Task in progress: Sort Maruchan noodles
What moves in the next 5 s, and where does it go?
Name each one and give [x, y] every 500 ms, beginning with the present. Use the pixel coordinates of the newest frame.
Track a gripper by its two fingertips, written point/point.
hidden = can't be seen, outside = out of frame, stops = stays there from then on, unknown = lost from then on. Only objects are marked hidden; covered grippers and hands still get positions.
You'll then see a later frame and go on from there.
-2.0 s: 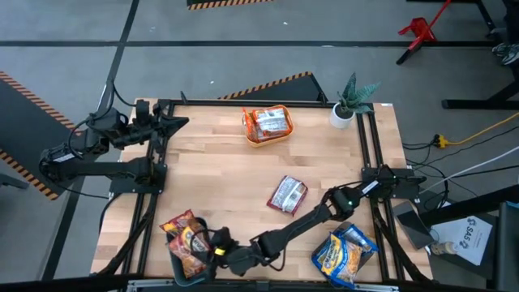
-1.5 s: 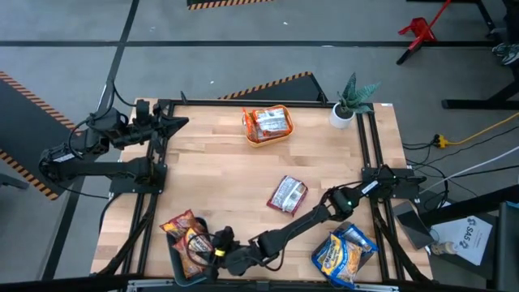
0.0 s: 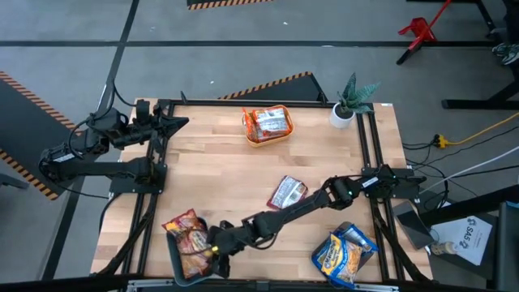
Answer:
robot's left gripper: [189, 119]/[189, 119] [189, 119]/[189, 119] [189, 119]/[189, 119] [189, 120]/[189, 120] [190, 122]/[190, 122] [190, 123]/[190, 123] [193, 131]/[193, 131] [197, 144]/[197, 144] [211, 182]/[211, 182] [218, 222]/[218, 222] [210, 251]/[210, 251]
robot's right gripper: [207, 264]/[209, 254] [216, 261]/[217, 250] [228, 252]/[228, 240] [214, 249]/[215, 237] [223, 237]/[226, 225] [211, 253]/[213, 243] [210, 254]/[210, 247] [212, 247]/[212, 242] [253, 229]/[253, 228] [269, 225]/[269, 224] [268, 226]/[269, 226]

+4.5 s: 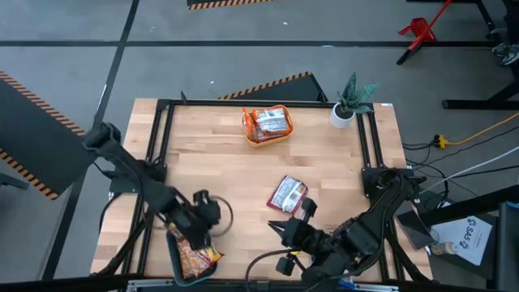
red Maruchan noodle packet: [287, 195] hidden hidden hidden [287, 195] [286, 196] [285, 197] [283, 198] [282, 199] [274, 200] [250, 198]
robot's left gripper: [218, 222]/[218, 222] [210, 251]/[210, 251] [203, 249]/[203, 249] [224, 222]/[223, 225] [244, 190]/[243, 197] [262, 177]/[261, 182] [269, 187]/[270, 191] [272, 190]/[274, 194] [273, 189]/[274, 193] [266, 193]/[267, 195] [236, 164]/[233, 166]
robot's right gripper: [269, 225]/[269, 224] [268, 226]/[269, 226] [272, 217]/[272, 217] [273, 191]/[285, 184] [308, 172]/[321, 168] [296, 189]/[311, 191] [291, 185]/[304, 188] [280, 187]/[292, 191] [280, 189]/[288, 191] [276, 192]/[278, 192] [247, 186]/[248, 184]

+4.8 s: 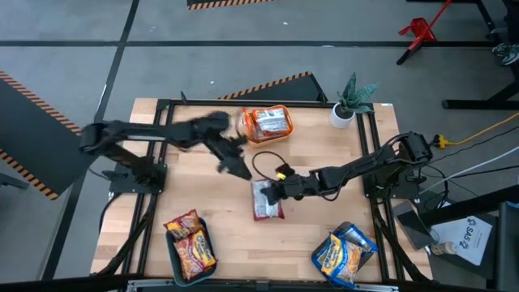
red Maruchan noodle packet: [267, 200] [224, 195] [208, 231] [199, 251] [192, 255] [195, 252] [199, 250] [201, 250] [198, 253] [194, 257] [193, 258]
robot's left gripper: [252, 179]/[251, 181] [200, 140]/[195, 143] [166, 126]/[160, 128] [164, 128]/[159, 131] [165, 128]/[160, 131] [166, 127]/[161, 130] [170, 131]/[166, 134] [173, 131]/[170, 134] [173, 129]/[170, 132] [175, 125]/[172, 127] [179, 138]/[178, 139]
robot's right gripper: [262, 191]/[264, 190] [219, 197]/[220, 193] [201, 239]/[200, 235] [194, 258]/[193, 256] [186, 262]/[184, 258] [185, 258]/[180, 249] [191, 279]/[187, 268] [221, 243]/[223, 236] [210, 254]/[211, 249] [209, 260]/[209, 256] [219, 253]/[219, 249]

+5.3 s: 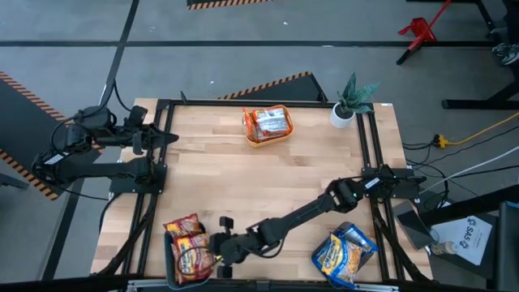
red Maruchan noodle packet: [193, 258] [193, 258] [190, 260] [186, 261] stops
robot's left gripper: [179, 137]/[178, 139] [182, 154]/[181, 155] [206, 201]/[206, 201] [190, 254]/[190, 254] [176, 265]/[176, 265] [167, 261]/[167, 261] [154, 191]/[153, 192] [140, 123]/[140, 124] [144, 124]/[143, 125] [167, 158]/[167, 159] [177, 185]/[177, 186]
robot's right gripper: [206, 251]/[206, 247] [215, 242]/[216, 237] [266, 191]/[269, 187] [267, 191]/[270, 187] [263, 197]/[266, 192] [257, 197]/[260, 192] [259, 186]/[260, 180] [285, 106]/[286, 102] [330, 97]/[331, 95] [323, 129]/[323, 127] [321, 135]/[321, 133]

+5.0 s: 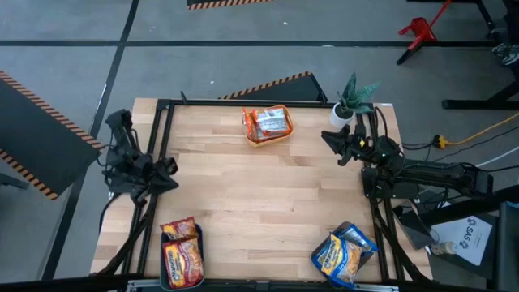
robot's left gripper: [177, 185]/[177, 186] [183, 179]/[182, 179] [191, 173]/[190, 173] [194, 165]/[194, 166] [197, 163]/[197, 164] [202, 160]/[202, 161] stops
robot's right gripper: [321, 135]/[321, 133] [322, 137]/[321, 135] [331, 127]/[331, 126] [335, 140]/[334, 138] [325, 143]/[326, 141] [323, 148]/[323, 146] stops

